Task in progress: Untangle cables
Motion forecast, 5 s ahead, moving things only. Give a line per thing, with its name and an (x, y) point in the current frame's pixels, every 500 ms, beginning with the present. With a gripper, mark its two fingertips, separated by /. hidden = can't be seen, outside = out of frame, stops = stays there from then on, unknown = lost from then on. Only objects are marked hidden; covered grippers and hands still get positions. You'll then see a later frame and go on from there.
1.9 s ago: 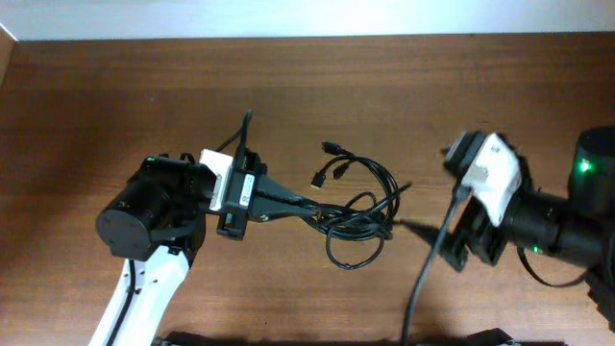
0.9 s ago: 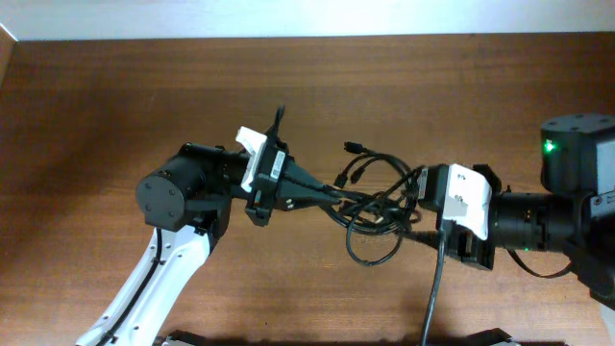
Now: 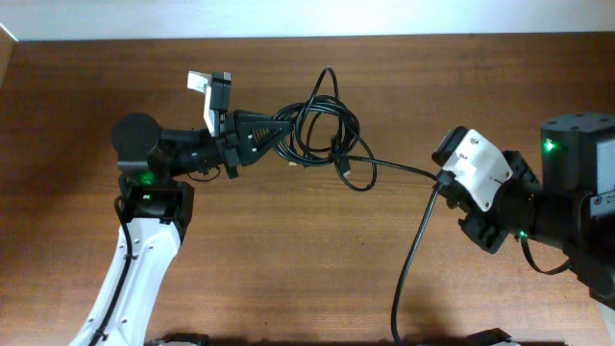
tangled black cables: (324, 135) (326, 168) (362, 194) (362, 150) (363, 125) (366, 128) (367, 132) (360, 140) (354, 131) (363, 113) (381, 95)
robot's left gripper: (290, 124)/(290, 124) (294, 159)/(294, 159) (329, 188)/(329, 188) (332, 165)/(332, 165) (339, 114)/(339, 114) (327, 97)/(327, 97) (318, 123)/(318, 123) (305, 104)/(305, 104) (303, 98)/(303, 98) (311, 98)/(311, 98) (342, 84)/(342, 84)
robot's right gripper: (438, 186)/(438, 186) (412, 184)/(451, 132) (398, 205)/(426, 140) (401, 220)/(426, 157) (383, 158)/(427, 142) (390, 142)/(390, 142) (413, 152)/(414, 152) (419, 213)/(419, 213) (411, 195)/(415, 192) (385, 181)/(423, 154) (381, 181)/(413, 154)

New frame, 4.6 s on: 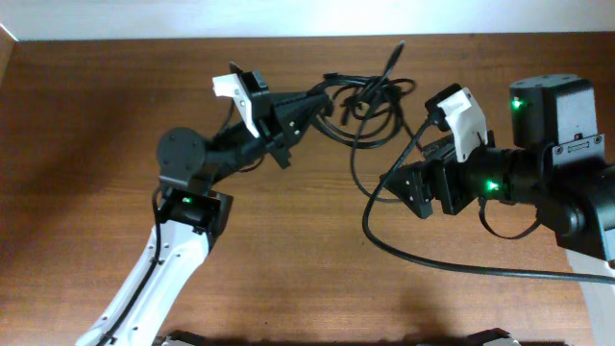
tangled black cables: (365, 110) (384, 91) (392, 93) (370, 94) (369, 145) (372, 205) (381, 210) (382, 207) (380, 206) (380, 206) (400, 193)
robot's left gripper: (323, 95)/(323, 95) (343, 81)/(343, 81) (351, 83)/(351, 83) (328, 75)/(328, 75) (337, 135)/(337, 135) (349, 183)/(349, 183) (355, 179)/(355, 179) (356, 175)/(356, 175) (356, 173)/(356, 173) (356, 173)/(356, 173) (353, 189)/(353, 189)
robot's right gripper: (384, 180)/(421, 153) (381, 181)/(412, 155) (395, 172)/(395, 172) (405, 195)/(425, 176) (402, 175)/(431, 153) (397, 232)/(416, 175) (396, 219)/(403, 195) (393, 218)/(404, 180) (401, 198)/(402, 197) (415, 185)/(415, 185) (463, 135)/(463, 134)

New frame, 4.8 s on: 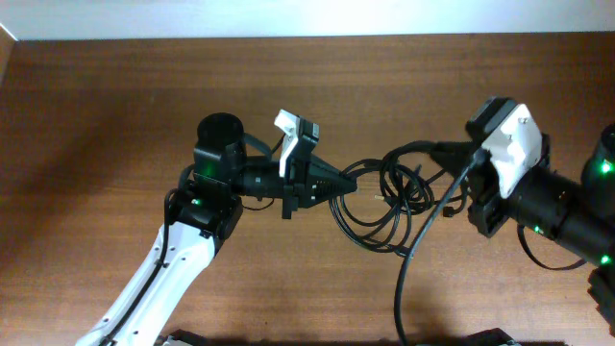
tangled black cables: (396, 195) (406, 189) (385, 206) (383, 185) (384, 182) (383, 186) (382, 189) (375, 197) (368, 205) (361, 213) (365, 213)
robot's left gripper: (354, 184)/(354, 184) (354, 190)/(354, 190) (355, 189)/(355, 189) (356, 160)/(356, 160) (363, 157)/(363, 157) (367, 153)/(367, 153) (356, 174)/(356, 174) (361, 171)/(361, 171) (337, 189)/(337, 189) stops
robot's right gripper: (438, 148)/(438, 147) (485, 135)/(488, 134) (456, 153)/(479, 139) (393, 213)/(419, 181) (369, 196)/(385, 168) (372, 173)/(372, 173) (395, 151)/(395, 151) (406, 158)/(434, 140) (414, 177)/(440, 153) (396, 197)/(414, 161) (390, 206)/(406, 169)

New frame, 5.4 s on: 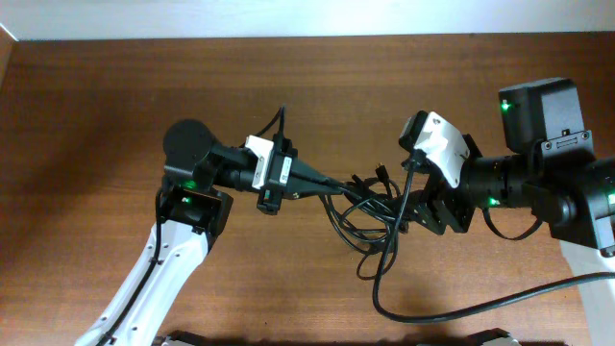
tangled black cables: (367, 213) (371, 203) (387, 187) (397, 178) (412, 191) (428, 205) (406, 186) (399, 195) (392, 204) (383, 210) (377, 196)
robot's left gripper: (341, 189)/(341, 189) (341, 185)/(341, 185) (354, 201)/(354, 201) (358, 199)/(358, 199) (372, 217)/(372, 217) (403, 197)/(403, 197) (386, 167)/(386, 167) (377, 174)/(377, 174) (374, 186)/(374, 186) (369, 176)/(369, 176) (358, 158)/(358, 158)
robot's right gripper: (387, 204)/(402, 169) (378, 156)/(400, 124) (429, 98)/(472, 84) (480, 89)/(526, 85) (458, 95)/(508, 89) (449, 120)/(497, 118) (441, 133)/(485, 130) (420, 148)/(445, 135) (396, 163)/(414, 149) (390, 174)/(395, 167) (394, 178)/(396, 175)

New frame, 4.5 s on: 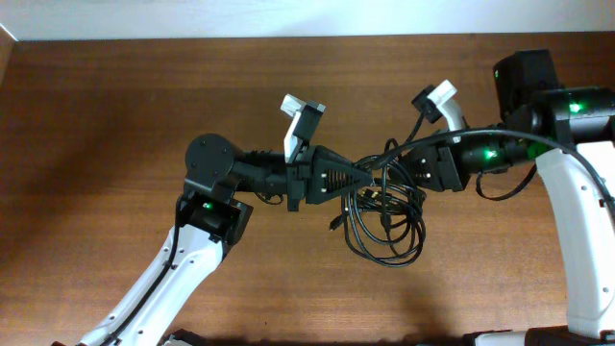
tangled black cables: (383, 210) (377, 196) (373, 192) (377, 197) (409, 207) (419, 211) (400, 199) (379, 179) (355, 154) (340, 137) (332, 122)
robot's left gripper: (369, 176)/(369, 176) (358, 158)/(358, 158) (355, 172)/(355, 172) (361, 195)/(361, 195) (388, 219)/(388, 219) (401, 207)/(401, 207) (385, 187)/(385, 187) (369, 173)/(369, 173) (332, 128)/(332, 128) (314, 109)/(314, 109) (302, 95)/(302, 95)
robot's right gripper: (390, 174)/(395, 167) (394, 178)/(396, 175) (388, 140)/(388, 140) (378, 95)/(378, 95) (379, 60)/(379, 60) (409, 105)/(410, 105) (418, 119)/(464, 124) (411, 115)/(456, 121) (428, 145)/(461, 140) (399, 157)/(411, 139) (373, 152)/(375, 138)

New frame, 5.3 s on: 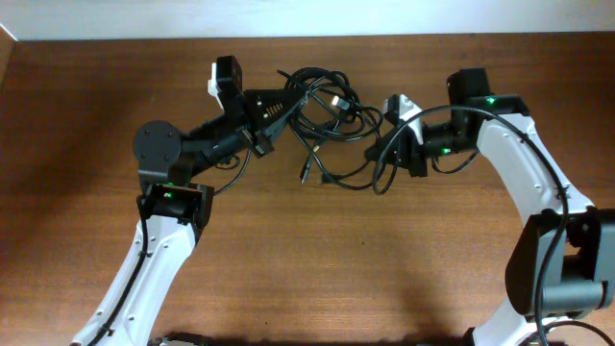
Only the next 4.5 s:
tangled black cables: (332, 119) (349, 130) (358, 157) (355, 163) (349, 172) (345, 178) (350, 172) (356, 166) (361, 164) (365, 162)
robot's left gripper: (302, 93)/(302, 93) (325, 109)/(325, 109) (344, 149)/(344, 149) (344, 167)/(344, 167) (340, 179)/(340, 179) (340, 181)/(340, 181) (336, 151)/(336, 151) (336, 157)/(336, 157) (345, 173)/(345, 173) (345, 152)/(345, 152)
robot's right gripper: (367, 154)/(367, 153) (394, 154)/(394, 154) (396, 171)/(396, 170) (379, 173)/(379, 173) (375, 177)/(376, 176) (374, 181)/(378, 177) (347, 190)/(358, 171) (346, 161)/(346, 161) (445, 121)/(446, 121) (423, 175)/(423, 175)

